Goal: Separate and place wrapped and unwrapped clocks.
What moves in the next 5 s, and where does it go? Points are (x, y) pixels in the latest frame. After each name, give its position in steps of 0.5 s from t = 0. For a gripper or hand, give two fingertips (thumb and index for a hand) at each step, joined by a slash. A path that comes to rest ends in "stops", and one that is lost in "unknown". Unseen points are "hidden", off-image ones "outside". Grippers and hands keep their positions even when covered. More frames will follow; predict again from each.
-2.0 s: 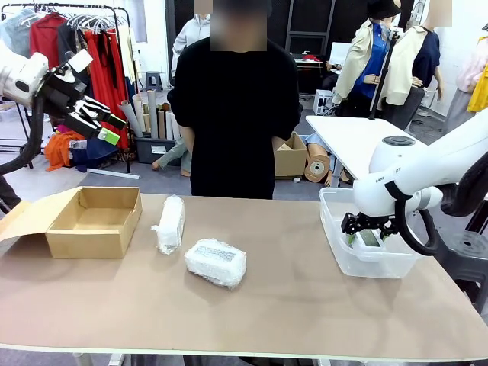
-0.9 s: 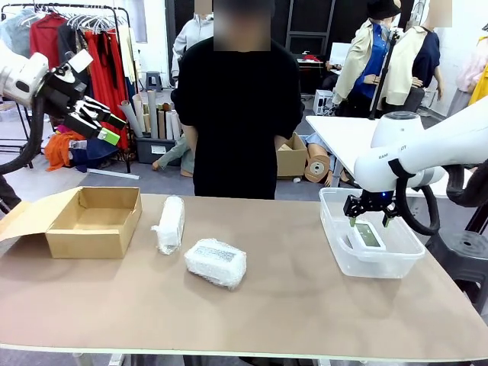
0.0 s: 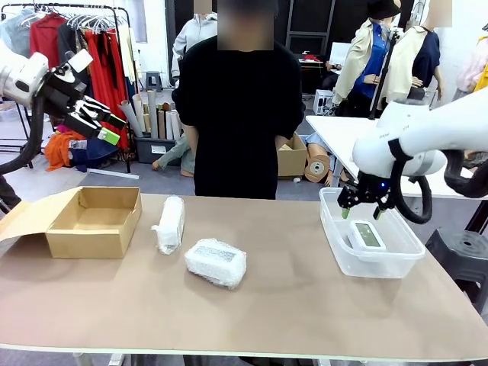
robot's right gripper: (375, 214)/(346, 212) (351, 186)/(327, 184) (340, 184)/(335, 185) (329, 163)/(334, 171) (327, 169)/(333, 176) (326, 150)/(336, 165) (330, 126)/(337, 141) (334, 130)/(343, 143) stops

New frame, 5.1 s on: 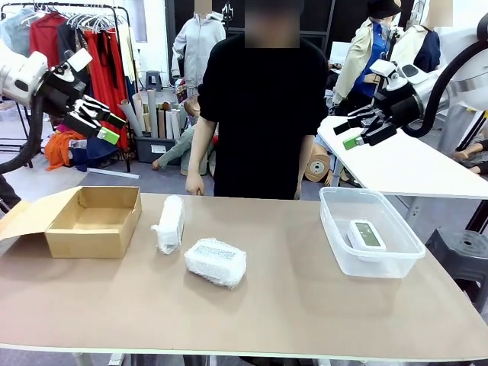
hand on the left: (202, 194)/(194, 196) (184, 159)/(176, 162) (186, 165)/(178, 171) (189, 170)/(179, 180) (191, 172)/(180, 184) (191, 171)/(181, 181) (192, 171)/(183, 181) (196, 171)/(185, 181) (198, 172)/(185, 181) stops
robot's left gripper: (117, 140)/(124, 126) (117, 140)/(124, 126) (117, 140)/(124, 126) (117, 140)/(124, 126) (117, 140)/(124, 126) (126, 141)/(128, 129) (153, 141)/(141, 129) (169, 167)/(156, 154) (168, 166)/(155, 153) (172, 167)/(147, 156) (175, 176)/(147, 166)

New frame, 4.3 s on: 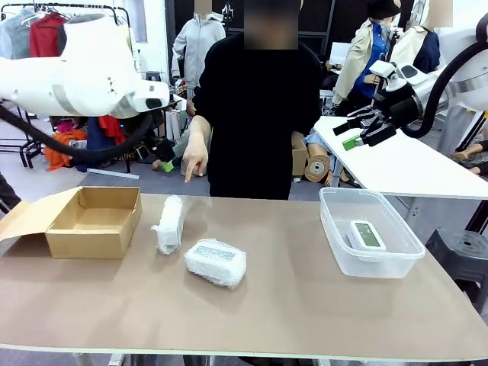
bubble-wrapped clock: (171, 224) (171, 224) (171, 224) (171, 224) (171, 224) (171, 224) (171, 224) (171, 224) (171, 224) (171, 211) (172, 194)
hand on the left: (200, 174)/(186, 182) (199, 175)/(186, 183) (198, 175)/(187, 183) (197, 176)/(187, 183) (198, 177)/(187, 184) (198, 177)/(188, 184) (198, 178)/(188, 185) (199, 177)/(188, 183) (206, 176)/(198, 179) outside outside
robot's left gripper: (168, 168)/(147, 156) (174, 169)/(145, 158) (174, 185)/(146, 175) (182, 194)/(154, 186) (189, 200)/(161, 196) (187, 202)/(159, 197) (186, 212)/(157, 209) (186, 218)/(158, 215) (180, 222)/(164, 220) (183, 218)/(167, 216) (185, 192)/(167, 189)

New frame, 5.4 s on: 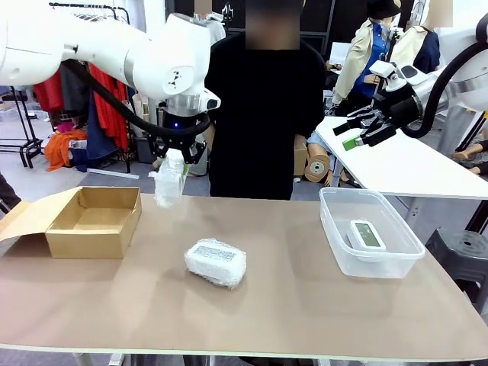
bubble-wrapped clock: (171, 178) (172, 155) (173, 145) (174, 145) (174, 145) (172, 146) (169, 146) (120, 152) (87, 157) (80, 160) (77, 167)
robot's left gripper: (184, 172)/(166, 168) (184, 149)/(166, 144) (186, 136)/(167, 131) (187, 138)/(168, 133) (187, 138)/(168, 133) (187, 138)/(168, 133) (183, 140)/(163, 135) (138, 145)/(119, 139) (95, 154)/(75, 147) (97, 155)/(77, 148) (87, 162)/(68, 155)

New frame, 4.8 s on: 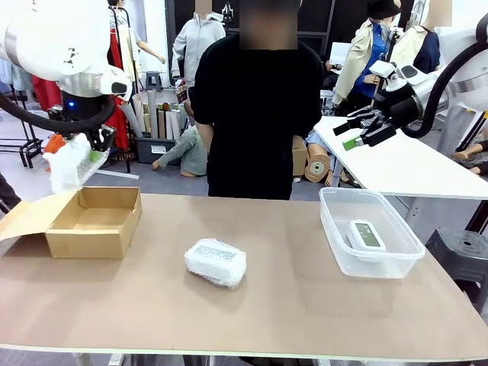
bubble-wrapped clock: (75, 162) (78, 173) (81, 184) (83, 195) (85, 204) (85, 208) (80, 213) (84, 215) (86, 217) stops
robot's left gripper: (93, 158)/(74, 150) (87, 169)/(69, 163) (93, 178)/(75, 176) (94, 190)/(77, 188) (96, 199)/(79, 197) (94, 200)/(77, 198) (87, 208)/(70, 205) (94, 211)/(77, 207) (96, 214)/(79, 211) (99, 213)/(77, 210) (105, 205)/(74, 200)

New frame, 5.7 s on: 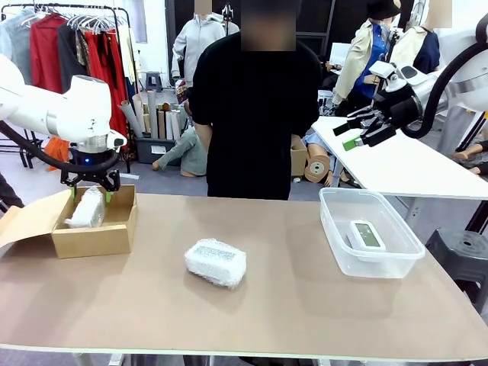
robot's left gripper: (106, 200)/(75, 196) (110, 203)/(79, 199) (113, 198)/(87, 194) (107, 195)/(102, 187) (117, 190)/(126, 175) (118, 173)/(132, 156) (125, 134)/(131, 120) (122, 130)/(126, 119) (122, 134)/(127, 123) stops

